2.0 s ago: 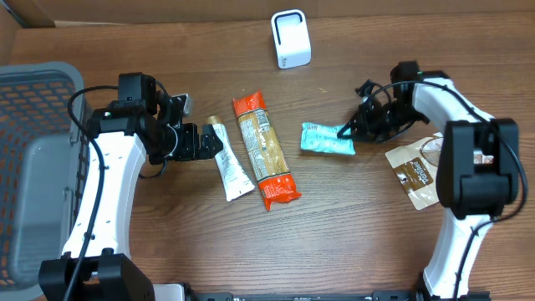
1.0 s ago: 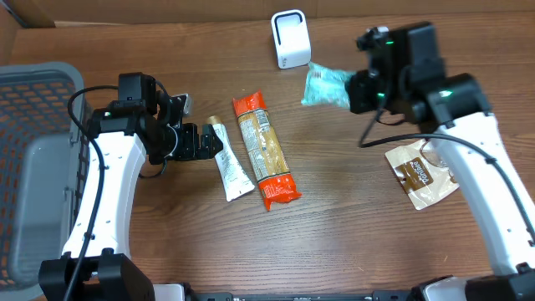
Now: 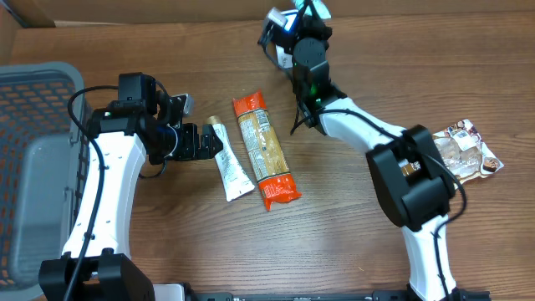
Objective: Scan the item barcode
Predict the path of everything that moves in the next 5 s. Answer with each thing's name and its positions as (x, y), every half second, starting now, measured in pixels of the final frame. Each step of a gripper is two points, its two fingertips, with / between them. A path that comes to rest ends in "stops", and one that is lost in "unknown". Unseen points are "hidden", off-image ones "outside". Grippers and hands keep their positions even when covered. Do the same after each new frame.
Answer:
small teal packet: (313, 8) (312, 23) (310, 27) (307, 31) (318, 63) (364, 105) (427, 142) (419, 124) (414, 117) stops
robot's right gripper: (309, 8)/(309, 8) (313, 24)/(313, 24) (310, 27)/(310, 27) (306, 35)/(306, 35) (328, 45)/(328, 45) (400, 123)/(400, 123) (451, 152)/(458, 159) (442, 145)/(466, 170) (315, 121)/(347, 120) (267, 139)/(296, 134) (250, 154)/(276, 146)

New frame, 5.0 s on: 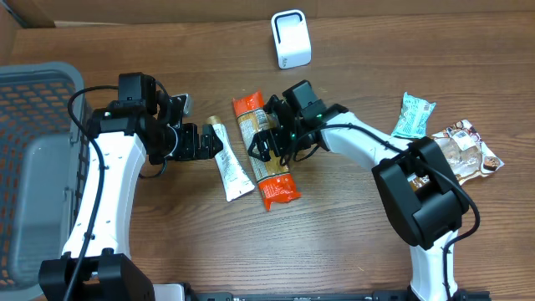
spaghetti pack with orange ends: (265, 150) (262, 156) (312, 144) (298, 148) (298, 148) (301, 134) (303, 121) (310, 104) (319, 86) (323, 75) (327, 61)
robot's right gripper: (250, 154)/(276, 146) (256, 154)/(258, 154) (313, 137)/(315, 136) (276, 161)/(301, 148) (288, 150)/(318, 135) (294, 160)/(300, 158) (288, 156)/(291, 156) (313, 109)/(315, 107) (315, 108)/(317, 106) (322, 65)/(328, 63) (321, 39)/(324, 36)

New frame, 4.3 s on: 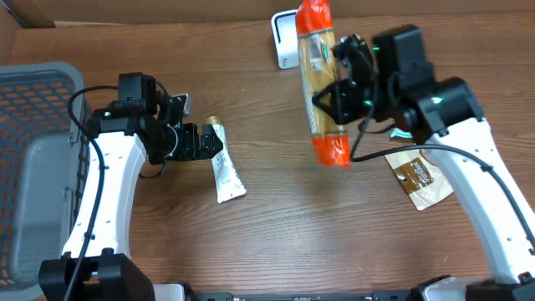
small teal packet: (414, 117) (414, 117) (414, 117) (414, 117) (414, 117) (414, 117) (414, 117) (414, 117) (414, 117) (409, 111) (403, 105)
spaghetti pack with orange ends: (322, 81) (325, 67) (329, 52) (333, 38) (315, 38) (325, 37) (342, 63) (446, 92) (446, 139) (434, 136) (421, 133)
beige and brown snack pouch: (443, 164) (443, 164) (443, 164) (443, 164) (443, 164) (443, 164) (443, 164) (443, 164) (443, 164) (446, 169) (449, 174)
robot's right gripper: (319, 96)/(324, 95) (325, 39)/(330, 36) (318, 38)/(321, 34) (343, 41)/(345, 37) (326, 39)/(329, 36) (336, 37)/(339, 33) (338, 78)/(344, 75) (434, 107)/(437, 110) (431, 140)/(441, 149) (439, 105)/(469, 134) (304, 105)/(332, 105)

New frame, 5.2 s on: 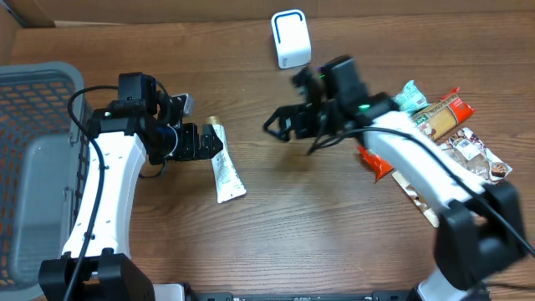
white tube with gold cap: (224, 161) (224, 161) (224, 161) (221, 161) (223, 162) (239, 161) (255, 159) (260, 160) (278, 132) (294, 116) (298, 120)
robot's left gripper: (182, 151)/(219, 146) (182, 151)/(219, 146) (153, 128)/(193, 119) (123, 107)/(166, 96) stops
robot's right gripper: (264, 130)/(290, 126) (238, 158)/(261, 152) (235, 158)/(257, 152) (220, 174)/(233, 168) (229, 174)/(229, 174) (260, 160)/(260, 160) (244, 161)/(268, 160) (257, 156)/(261, 156) (271, 137)/(273, 137) (291, 105)/(292, 105) (311, 73)/(313, 73)

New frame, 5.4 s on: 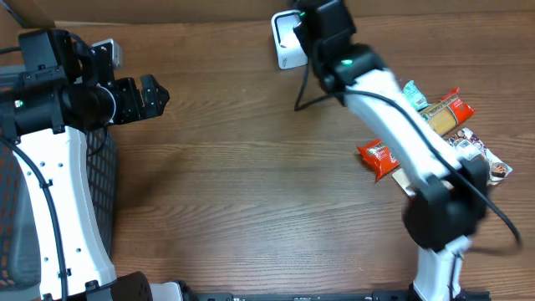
white tube with gold cap: hidden (307, 23) (305, 29) (324, 26) (342, 60) (411, 85) (426, 149) (431, 163) stops
beige and brown snack pouch: (451, 176) (451, 176) (451, 176) (451, 176) (451, 176) (451, 176) (451, 176) (462, 183) stops
robot's right gripper: (320, 12)/(323, 11) (311, 26)/(312, 24) (309, 33)/(310, 31) (326, 30)/(328, 29) (287, 52)/(289, 50) (414, 88)/(417, 89) (433, 146)/(434, 148) (418, 137)/(436, 153) (443, 163)/(486, 186) (451, 180)/(499, 204) (431, 157)/(471, 166)

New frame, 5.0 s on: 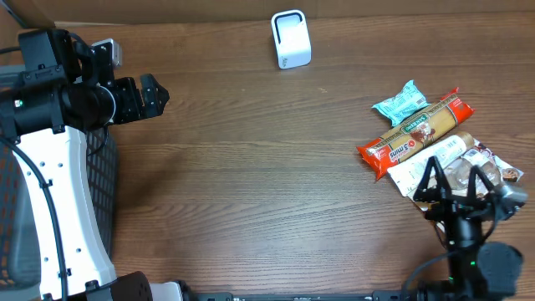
robot's left gripper: (122, 107)/(165, 96) (122, 107)/(165, 96) (122, 107)/(165, 96) (122, 107)/(165, 96) (126, 128)/(174, 124) (148, 144)/(196, 150) (166, 163)/(212, 175) (171, 171)/(215, 183) stops
robot's right gripper: (431, 157)/(471, 166) (419, 163)/(456, 172) stops

